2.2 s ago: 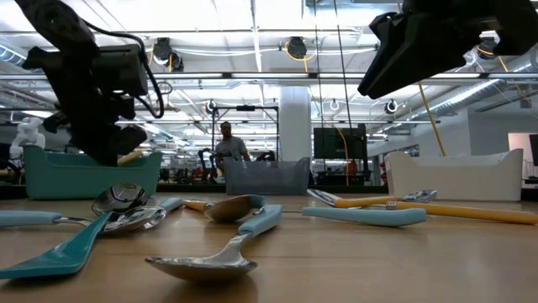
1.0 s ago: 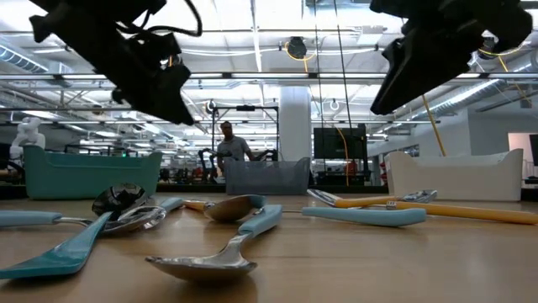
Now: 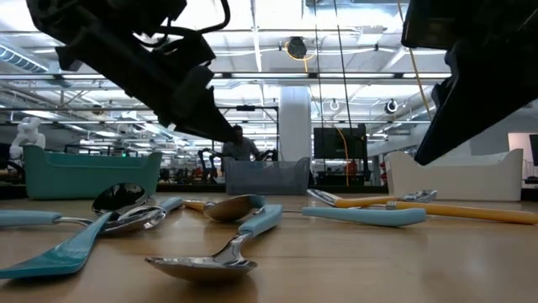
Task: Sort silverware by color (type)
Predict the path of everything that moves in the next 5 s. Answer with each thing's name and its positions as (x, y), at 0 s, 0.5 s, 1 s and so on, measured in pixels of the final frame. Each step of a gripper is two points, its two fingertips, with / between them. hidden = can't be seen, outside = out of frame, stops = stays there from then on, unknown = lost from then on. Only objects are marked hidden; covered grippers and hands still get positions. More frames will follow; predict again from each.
yellow-handled spoon: (425, 208) (425, 208) (425, 209) (411, 184) (394, 116) (378, 97) (364, 108) (352, 114) (347, 116) (343, 116) (344, 173)
robot's left gripper: (230, 140)/(238, 140) (226, 135)/(230, 134) (222, 141)/(226, 142) (237, 129)/(244, 128) (250, 112)/(259, 111) (258, 105)/(265, 102) (266, 71)/(274, 69) (276, 74)/(279, 70) (293, 61)/(297, 54) (328, 137)/(333, 146) (336, 144)/(343, 156)
robot's right gripper: (427, 158)/(421, 164) (411, 165)/(411, 169) (413, 227)/(414, 218) (411, 196)/(411, 195) (396, 115)/(395, 117) (385, 100)/(383, 101) (372, 115)/(370, 114) (359, 118)/(358, 117) (345, 119)/(345, 119) (345, 119)/(345, 119) (352, 126)/(352, 126)

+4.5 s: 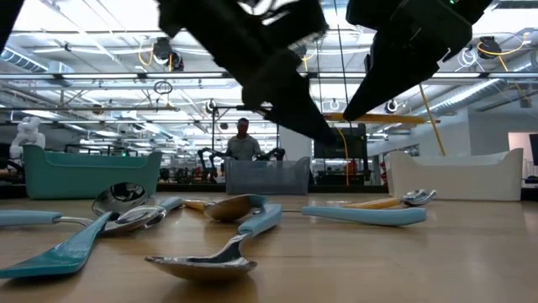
yellow-handled spoon: (343, 116) (344, 173) (336, 199) (328, 201) (328, 201) (324, 201) (315, 200) (306, 200) stops
robot's left gripper: (328, 137)/(333, 146) (336, 144)/(343, 156) (290, 164)/(288, 181) (293, 163)/(298, 177) (326, 180)/(340, 191) (334, 203)/(346, 207) (339, 204)/(339, 204) (315, 189)/(316, 189) (301, 170)/(302, 170) (289, 194)/(295, 198) (287, 206)/(291, 208)
robot's right gripper: (345, 119)/(345, 119) (352, 126)/(352, 126) (359, 134)/(359, 134) (454, 164)/(450, 162) (524, 161)/(516, 160) (497, 148)/(491, 146) (459, 141)/(455, 140) (453, 143)/(449, 141) (452, 142)/(447, 141) (473, 147)/(467, 145) (467, 144)/(461, 143)

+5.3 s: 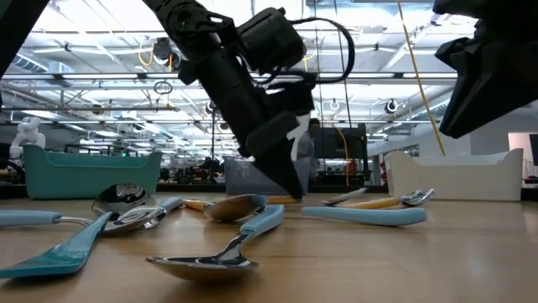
yellow-handled spoon: (307, 199) (308, 199) (308, 199) (307, 199) (308, 199) (309, 199) (301, 188) (300, 190) (299, 191) (300, 187) (303, 183)
robot's left gripper: (298, 202)/(298, 202) (316, 179)/(316, 179) (319, 193)/(323, 195) (313, 207)/(319, 210) (310, 209)/(315, 211) (321, 211)/(321, 212) (321, 191)/(321, 191) (319, 192)/(319, 192) (318, 192)/(318, 192) (314, 197)/(314, 198) (309, 203)/(311, 205)
robot's right gripper: (448, 134)/(443, 133) (436, 135)/(432, 133) (436, 135)/(432, 133) (434, 134)/(429, 133) (433, 134)/(429, 132) (432, 134)/(427, 132) (426, 131)/(422, 129) (441, 135)/(437, 134) (453, 130)/(448, 129) (449, 128)/(444, 127) (441, 125)/(437, 124)

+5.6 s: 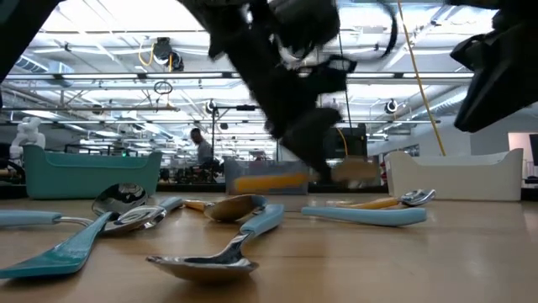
yellow-handled spoon: (306, 178) (331, 77) (225, 23) (228, 17) (249, 20) (265, 17) (269, 20) (272, 23) (276, 22) (278, 27) (278, 36)
robot's left gripper: (330, 173)/(330, 173) (345, 69)/(345, 69) (250, 20)/(250, 20) outside outside outside outside outside outside (267, 15)/(269, 6) (276, 25)/(275, 15)
robot's right gripper: (465, 128)/(460, 128) (492, 100)/(485, 100) (474, 78)/(467, 78) (357, 29)/(358, 32) (259, 67)/(265, 69) (246, 90)/(270, 92) (244, 93)/(256, 93) (250, 93)/(252, 93) (259, 92)/(261, 91) (279, 99)/(280, 99) (276, 111)/(277, 111)

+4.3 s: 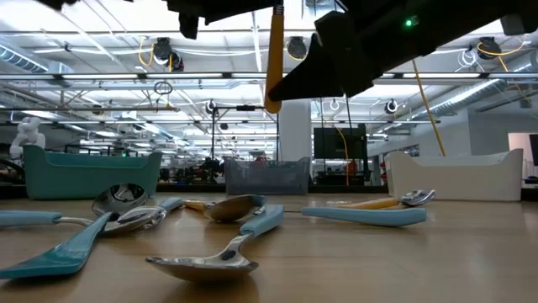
yellow-handled spoon: (278, 21) (278, 35) (278, 37) (278, 38) (278, 37) (279, 35) (269, 10) (260, 22) (259, 34) (259, 35) (261, 38)
robot's left gripper: outside (272, 27)/(272, 18) (270, 48)/(268, 33) (280, 45)/(284, 26) (297, 54)/(300, 46) (297, 44)/(299, 42) (282, 7)/(284, 3) (270, 31)/(273, 27) (273, 41)/(275, 37) stops
robot's right gripper: (274, 96)/(275, 96) (276, 108)/(277, 108) (277, 113)/(278, 113) (276, 113)/(277, 113) (277, 115)/(278, 115) (280, 113)/(284, 113) (291, 93)/(309, 87) (294, 70)/(314, 60) (294, 76)/(310, 66) (287, 82)/(295, 78) (289, 86)/(295, 83)

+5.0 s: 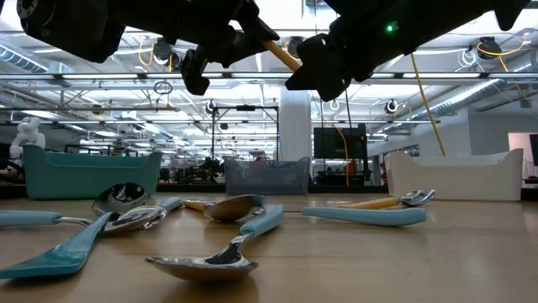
yellow-handled spoon: (261, 38) (263, 45) (260, 31) (251, 38) (235, 55) (171, 34) (120, 67) (103, 89) hidden hidden hidden
robot's left gripper: (275, 43)/(279, 36) (281, 67)/(293, 58) (262, 45)/(286, 26) (234, 2)/outside outside (145, 36)/(133, 28) (131, 17)/(110, 6) (135, 14)/(119, 6) (136, 13)/(120, 6) (136, 12)/(121, 4) (135, 13)/outside
robot's right gripper: (289, 86)/(295, 83) (290, 90)/(295, 86) (289, 76)/(294, 72) (278, 81)/(282, 79) (251, 92)/(255, 94) (190, 76)/(194, 77) (138, 108)/(141, 109) (129, 132)/(132, 132) (132, 136)/(135, 135) (140, 106)/(143, 107) (221, 108)/(220, 113)

